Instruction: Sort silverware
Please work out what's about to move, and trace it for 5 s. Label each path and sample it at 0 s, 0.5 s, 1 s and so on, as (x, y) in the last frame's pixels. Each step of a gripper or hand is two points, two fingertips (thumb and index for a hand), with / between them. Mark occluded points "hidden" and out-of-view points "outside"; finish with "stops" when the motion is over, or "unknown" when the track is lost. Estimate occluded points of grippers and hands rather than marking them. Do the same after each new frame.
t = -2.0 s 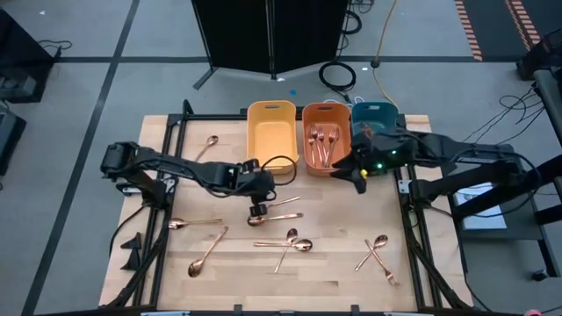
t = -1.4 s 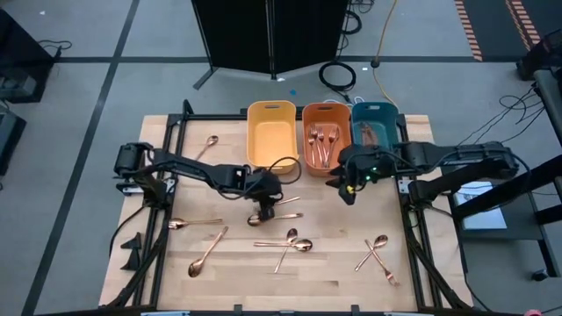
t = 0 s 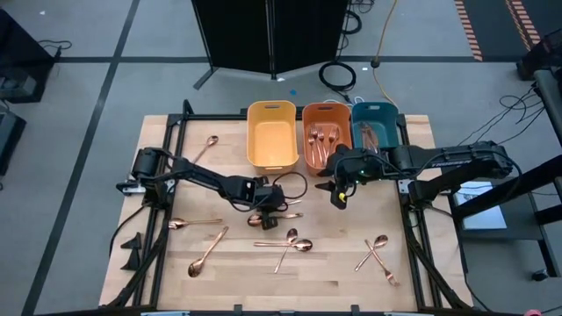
small copper fork: (279, 205) (294, 192) (306, 172) (316, 148) (321, 140) (323, 142) (327, 144) (333, 146) stops
human hand: outside outside outside (286, 298)/(301, 308) (293, 295)/(307, 304) (298, 293)/(310, 304) (299, 296)/(312, 305) (299, 300)/(308, 312) outside outside outside
robot's left gripper: (277, 205)/(277, 206) (288, 192)/(288, 193) (304, 152)/(304, 153) (315, 133)/(314, 133) (320, 135)/(320, 135) (320, 137)/(320, 137) (324, 137)/(320, 138) (332, 136)/(328, 138) (334, 168)/(332, 174) (318, 211)/(314, 216) (338, 215)/(335, 221)
robot's right gripper: (316, 186)/(317, 176) (319, 182)/(321, 172) (344, 176)/(346, 167) (344, 153)/(351, 147) (341, 144)/(350, 141) (340, 145)/(348, 142) (340, 147)/(347, 143) (337, 153)/(344, 148) (337, 176)/(341, 171) (350, 222)/(354, 217) (382, 263)/(387, 255)

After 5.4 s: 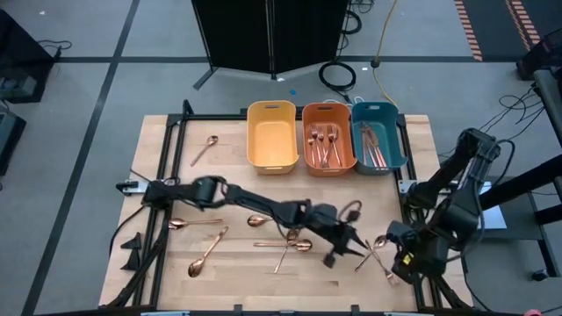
large copper fork: (382, 264) (382, 264) (382, 264) (382, 264) (380, 266) (378, 268) (363, 257) (340, 232) (331, 224) (327, 224) (324, 211)
robot's left gripper: (368, 251)/(364, 257) (369, 248)/(367, 254) (341, 217)/(339, 222) (320, 211)/(317, 216) (312, 202)/(311, 206) (323, 212)/(322, 216) (324, 204)/(325, 206) (319, 215)/(320, 215) (314, 224)/(316, 224) (313, 228)/(315, 228) (313, 230)/(313, 230)
robot's right gripper: (395, 268)/(399, 259) (397, 268)/(402, 259) (381, 265)/(386, 258) (380, 268)/(385, 261) (380, 267)/(380, 267) (392, 285)/(392, 285) (362, 260)/(362, 260) (335, 234)/(335, 234) (325, 224)/(325, 224) (320, 224)/(320, 224) (317, 222)/(317, 222)

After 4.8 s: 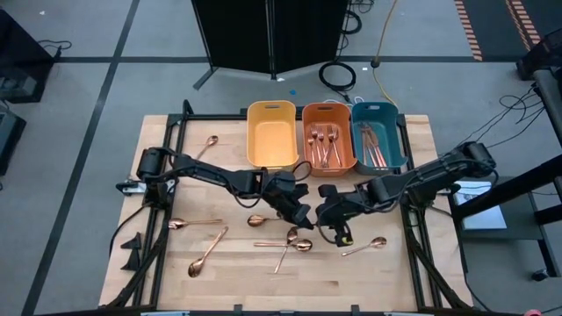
large copper fork: (324, 225) (323, 190) (321, 155) (321, 137) (321, 142) (320, 146) stops
robot's left gripper: (313, 229)/(313, 229) (315, 221)/(315, 221) (324, 165)/(324, 165) (323, 131)/(323, 131) (316, 130)/(316, 130) (319, 135)/(321, 135) (316, 142)/(317, 146) (290, 200)/(290, 204) (276, 215)/(275, 222) (271, 212)/(271, 222) (263, 218)/(263, 222)
robot's right gripper: (316, 223)/(316, 223) (321, 222)/(319, 216) (352, 199)/(353, 188) (358, 180)/(362, 171) (361, 179)/(361, 169) (359, 179)/(359, 169) (362, 183)/(364, 173) (341, 180)/(344, 170) (334, 193)/(336, 183) stops

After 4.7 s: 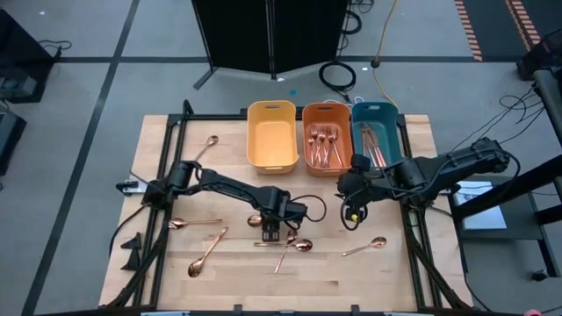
large copper spoon: (272, 219) (268, 217) (267, 172) (265, 128) (263, 131) (263, 125) (265, 129) (266, 134) (267, 140) (269, 146) (269, 146)
robot's left gripper: (268, 214)/(268, 224) (261, 216)/(261, 216) (276, 196)/(276, 196) (268, 133)/(268, 133) (262, 129)/(262, 129) (261, 118)/(261, 118) (263, 123)/(263, 123) (267, 123)/(264, 125) (269, 108)/(268, 113) (249, 179)/(248, 184) (209, 220)/(209, 226)
robot's right gripper: (336, 194)/(337, 184) (338, 193)/(339, 184) (349, 183)/(350, 173) (348, 169)/(351, 160) (331, 168)/(334, 159) (327, 157)/(331, 150) (327, 156)/(331, 149) (327, 158)/(331, 149) (331, 155)/(335, 147) (322, 161)/(326, 152) (317, 157)/(321, 147)

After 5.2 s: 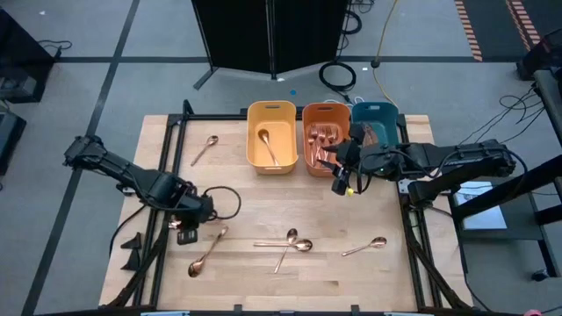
oval copper spoon: (192, 223) (192, 223) (192, 223) (192, 223) (205, 224) (232, 206) (251, 163) (269, 129) (273, 126) (274, 126) (278, 126)
human hand: outside outside outside outside outside outside outside (216, 294)/(232, 301) (225, 292)/(241, 296) (225, 292)/(243, 295) (228, 295)/(248, 297)
robot's left gripper: (197, 222)/(197, 227) (191, 222)/(191, 227) (191, 222)/(192, 229) (196, 217)/(197, 226) (199, 222)/(199, 223) (246, 209)/(246, 209) (266, 155)/(266, 155) (274, 115)/(274, 116) (277, 123)/(276, 123) (277, 123)/(277, 123) (285, 119)/(283, 121)
robot's right gripper: (318, 159)/(322, 149) (319, 169)/(322, 159) (319, 170)/(321, 160) (319, 173)/(321, 163) (319, 170)/(322, 160) (328, 154)/(332, 146) (331, 144)/(336, 137) (333, 140)/(338, 133) stops

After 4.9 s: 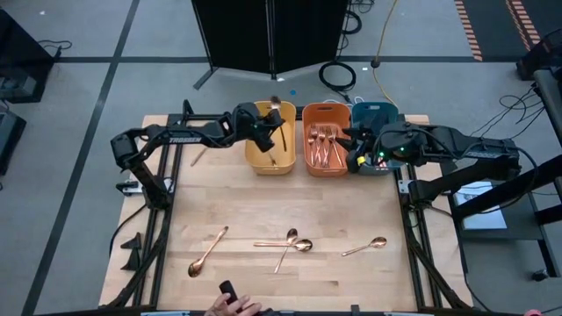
oval copper spoon: (279, 122) (273, 140) stops
small copper spoon: (205, 149) (205, 149) (205, 149) (205, 149) (205, 149) (205, 149) (205, 149) (205, 149) (206, 150) (208, 152) (237, 140)
human hand: (227, 295)/(248, 298) (229, 294)/(250, 295) (235, 303)/(247, 312) outside outside outside outside outside outside outside outside
robot's left gripper: (284, 120)/(282, 121) (285, 120)/(282, 122) (292, 121)/(291, 123) (269, 115)/(271, 120) (229, 138)/(232, 141) (205, 131)/(209, 132) (198, 142)/(204, 145) (202, 143)/(209, 148) (205, 147)/(210, 150) (209, 151)/(210, 151) (240, 137)/(240, 137)
robot's right gripper: (336, 138)/(342, 131) (336, 139)/(342, 131) (336, 139)/(342, 132) (334, 144)/(339, 137) (319, 162)/(323, 154) (319, 180)/(322, 171) (322, 188)/(324, 180) (324, 191)/(326, 182) (326, 194)/(328, 186) (329, 202)/(330, 193) (325, 195)/(327, 187)

